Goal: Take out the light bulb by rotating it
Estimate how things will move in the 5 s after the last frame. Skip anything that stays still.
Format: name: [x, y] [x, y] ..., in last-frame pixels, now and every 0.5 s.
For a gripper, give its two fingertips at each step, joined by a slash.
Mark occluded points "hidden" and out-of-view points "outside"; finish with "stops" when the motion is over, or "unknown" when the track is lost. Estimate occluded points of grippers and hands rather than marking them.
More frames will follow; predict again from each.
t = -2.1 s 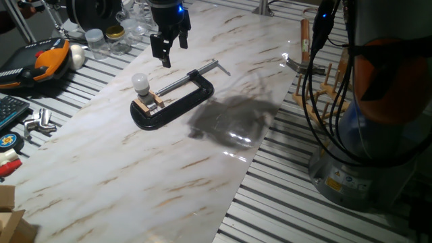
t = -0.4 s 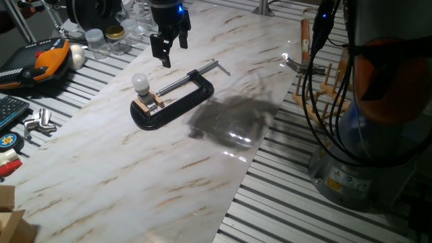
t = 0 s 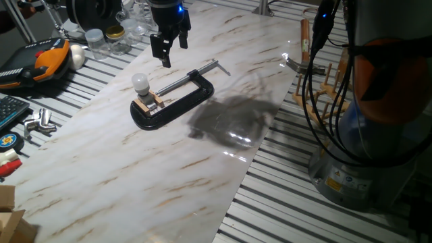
gripper: [167, 65]/[183, 48] [167, 65]/[183, 48] [169, 64]/[181, 49] [173, 61]/[178, 55] [174, 62]/[174, 62] [171, 65]/[171, 65] [164, 64]/[164, 64] [159, 65]/[159, 65] stops

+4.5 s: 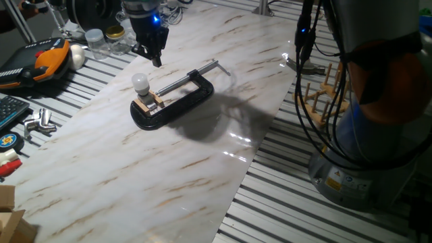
gripper: [157, 64]/[157, 64] [157, 64]/[157, 64] [148, 61]/[148, 61] [144, 65]/[144, 65] [142, 64]/[142, 64] [139, 65]/[139, 65] [137, 67]/[137, 67] stops

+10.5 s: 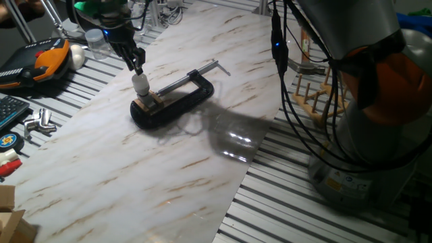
gripper: [133, 68]/[139, 72] [133, 66]/[141, 73] [135, 67]/[141, 75] [136, 64]/[140, 77] [138, 64]/[138, 78] [139, 66]/[137, 79] [139, 66]/[137, 80] [140, 68]/[138, 82] [140, 70]/[138, 83] stops

